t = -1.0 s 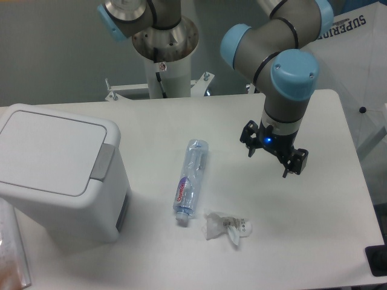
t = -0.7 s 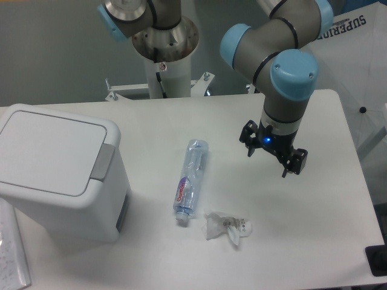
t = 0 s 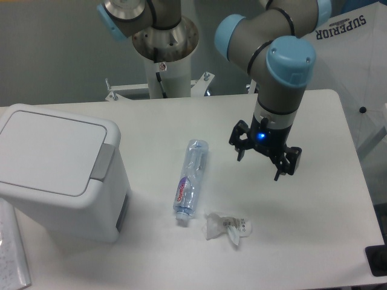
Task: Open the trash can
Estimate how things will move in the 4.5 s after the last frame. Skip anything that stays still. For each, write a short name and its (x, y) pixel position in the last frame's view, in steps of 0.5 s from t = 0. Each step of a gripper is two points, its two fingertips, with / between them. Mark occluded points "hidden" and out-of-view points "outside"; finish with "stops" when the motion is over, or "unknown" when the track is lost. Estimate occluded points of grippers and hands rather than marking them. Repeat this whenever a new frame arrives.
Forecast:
white trash can lid: (51, 152) (51, 152) (51, 152) (51, 152) (51, 152) (51, 152) (31, 139) (7, 124) stops
gripper: (280, 177)/(245, 160) (253, 180)/(217, 163) (237, 175)/(195, 161) (174, 175)/(130, 157) (149, 179)/(107, 160) (150, 184)/(109, 165) (156, 186)/(115, 168) (155, 185)/(108, 169) (189, 188)/(141, 177) (258, 207)/(216, 201)

